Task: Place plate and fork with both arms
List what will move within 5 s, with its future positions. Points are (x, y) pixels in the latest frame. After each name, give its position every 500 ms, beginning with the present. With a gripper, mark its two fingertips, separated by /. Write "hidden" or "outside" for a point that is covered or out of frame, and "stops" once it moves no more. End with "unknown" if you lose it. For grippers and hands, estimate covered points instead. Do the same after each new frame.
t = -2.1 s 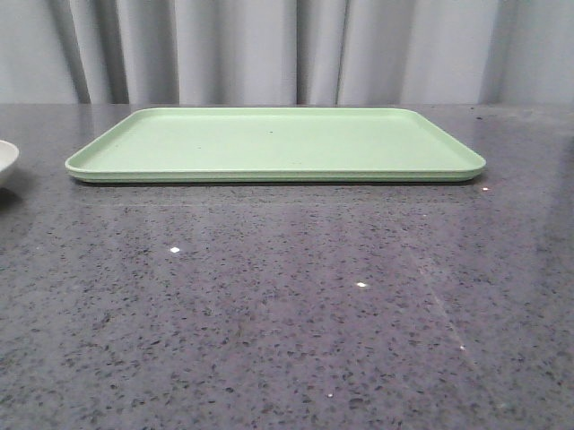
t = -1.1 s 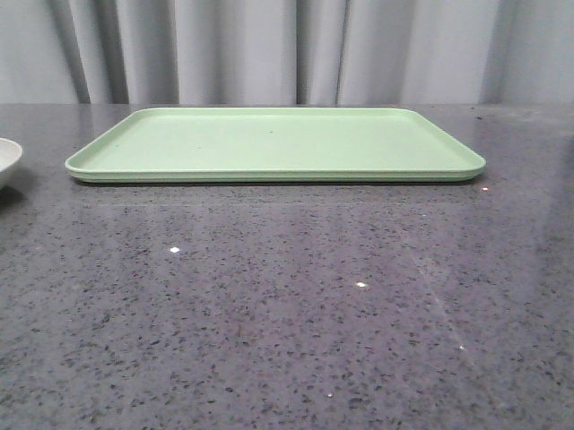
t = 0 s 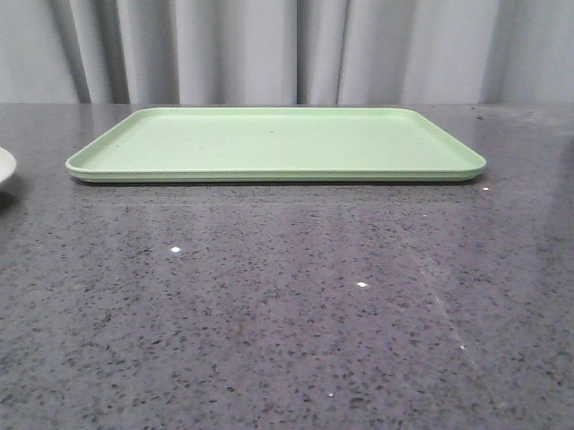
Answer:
cream round plate: (6, 167) (26, 34) (70, 25) (192, 48) (264, 90) (270, 114) (268, 122) (271, 130) stops
yellow fork: hidden (4, 27) (83, 10) (218, 40) (288, 87) (291, 111) (290, 120) (293, 128) stops
light blue spoon: hidden hidden (56, 10) (180, 41) (255, 86) (259, 111) (258, 119) (261, 127) stops
left gripper: outside outside outside (152, 79)/(165, 71) (171, 107)/(183, 100) (180, 131)/(192, 123) (179, 137)/(191, 130) (181, 145)/(197, 135) (177, 148)/(203, 131) (170, 142)/(210, 116) (161, 118)/(205, 89)

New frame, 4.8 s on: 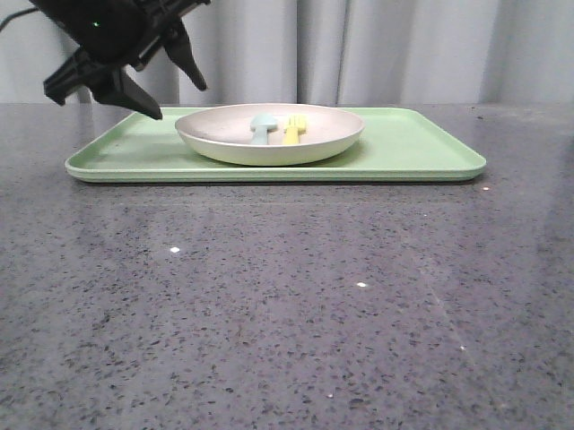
right gripper: outside outside outside outside outside outside outside (310, 27)/(358, 31) (280, 115)/(326, 110) (278, 128)/(323, 124) (277, 137)/(319, 134)

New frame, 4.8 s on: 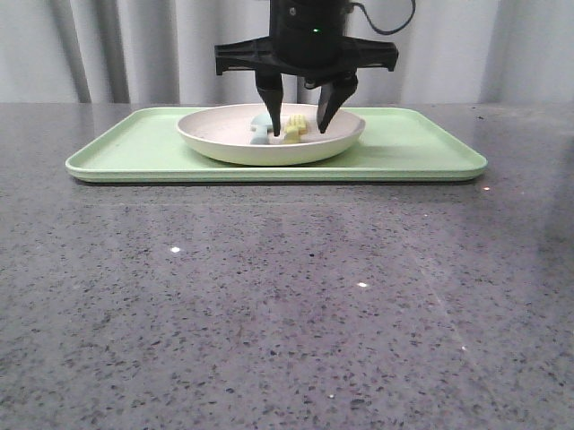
yellow fork: (293, 132) (293, 132) (292, 132) (292, 132) (295, 130) (300, 112) (314, 78) (360, 52) (394, 71) (401, 119) (401, 147)
right gripper: (276, 135)/(322, 133) (277, 139)/(314, 136) (278, 142)/(307, 140) (279, 143)/(303, 141) (282, 139)/(304, 137) (288, 118)/(309, 116) (301, 84)/(323, 81) (349, 58)/(370, 52) (383, 77)/(404, 70) (390, 124)/(411, 119) (388, 152)/(412, 147)

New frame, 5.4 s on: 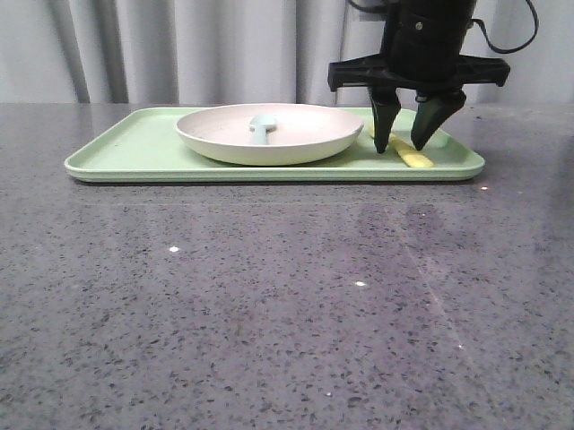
right gripper: (380, 152)/(419, 150) (406, 72)/(451, 67) outside outside outside outside outside outside outside outside outside

